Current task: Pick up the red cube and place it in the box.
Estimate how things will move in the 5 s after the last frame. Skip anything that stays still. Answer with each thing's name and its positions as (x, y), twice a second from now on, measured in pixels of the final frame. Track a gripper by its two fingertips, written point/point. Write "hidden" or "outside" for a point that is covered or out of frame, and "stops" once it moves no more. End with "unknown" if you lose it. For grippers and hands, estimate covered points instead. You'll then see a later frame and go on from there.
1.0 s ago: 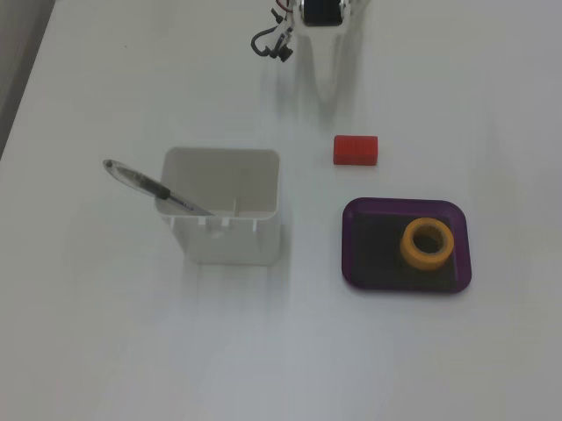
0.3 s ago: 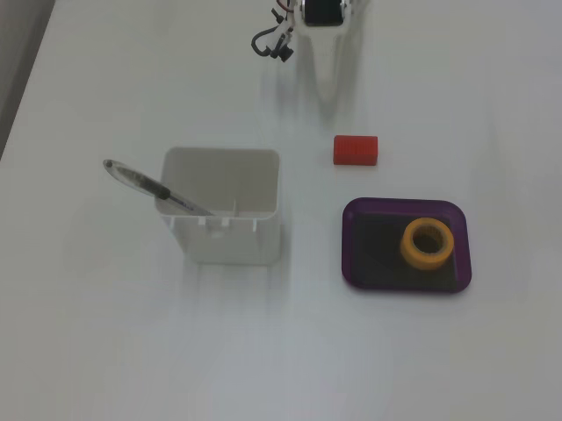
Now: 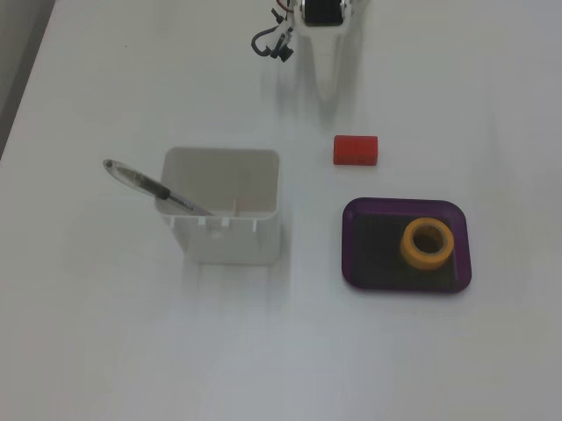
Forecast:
red cube: (356, 150) (356, 150) (356, 150) (356, 150) (356, 150) (356, 150) (371, 144) (397, 155) (390, 201) (384, 212) (382, 217)
gripper: (325, 98)/(325, 98) (327, 86)/(327, 87) (350, 96)/(347, 117) (368, 126)/(364, 158) (353, 131)/(348, 162) (351, 138)/(348, 154) (362, 140)/(361, 146) (392, 162)/(393, 166) (385, 202)/(385, 208) (379, 207)/(379, 213) (377, 209)/(378, 216)

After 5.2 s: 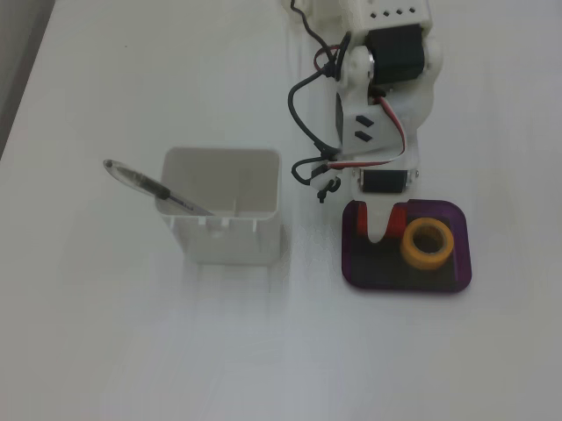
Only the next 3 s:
gripper: (377, 210)/(378, 225) (389, 173)/(391, 193) (364, 87)/(365, 106) (346, 83)/(346, 99) (338, 79)/(337, 92) (339, 88)/(338, 97) (336, 87)/(336, 87)

